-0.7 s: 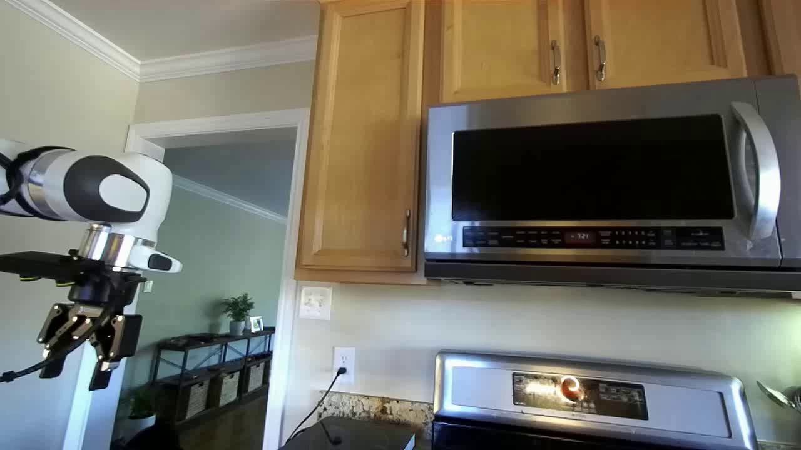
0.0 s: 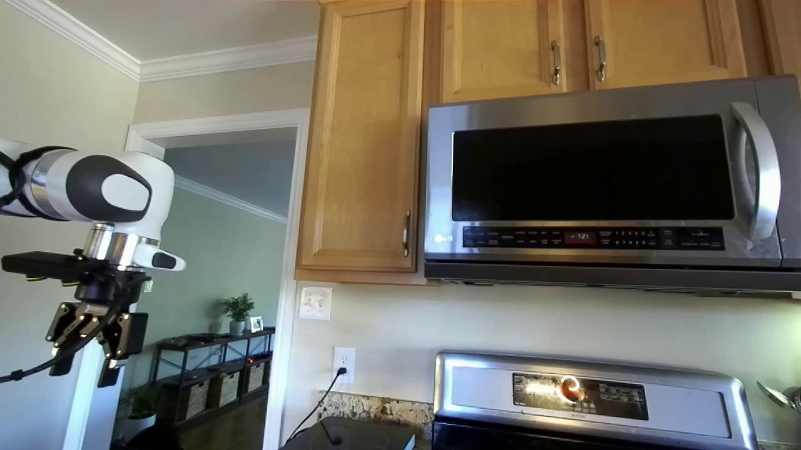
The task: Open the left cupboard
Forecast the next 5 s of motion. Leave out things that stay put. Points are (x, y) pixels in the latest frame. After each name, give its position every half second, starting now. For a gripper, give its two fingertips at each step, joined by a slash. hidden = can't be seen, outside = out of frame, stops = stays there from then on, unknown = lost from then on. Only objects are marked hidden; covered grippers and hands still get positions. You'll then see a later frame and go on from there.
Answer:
black two-finger gripper: (59, 373)/(106, 384) (125, 352)/(169, 361) (190, 331)/(232, 338) (250, 310)/(288, 316) (292, 290)/(325, 293) (339, 265)/(370, 263) (366, 245)/(397, 241) (386, 232)/(414, 229) (393, 232)/(415, 228) (401, 231)/(412, 228) (402, 229)/(408, 228)

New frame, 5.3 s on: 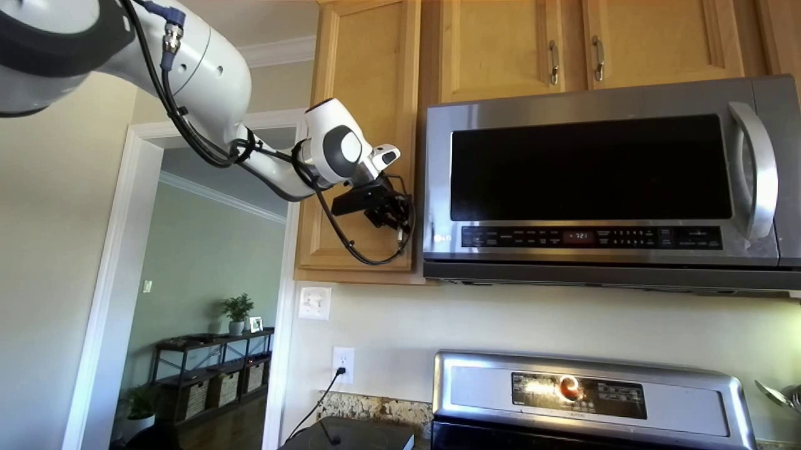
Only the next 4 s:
tall wooden cupboard door: (364, 135) (361, 135) (356, 133) (338, 132) (296, 131) (269, 130) (268, 130) (264, 130) (260, 130)
black two-finger gripper: (399, 229)/(405, 228) (392, 227)/(399, 226) (378, 224)/(386, 222) (339, 220)/(347, 219) (243, 225)/(259, 222) (156, 244)/(199, 237) (147, 267)/(201, 260) (172, 305)/(224, 297) (194, 337)/(244, 330)

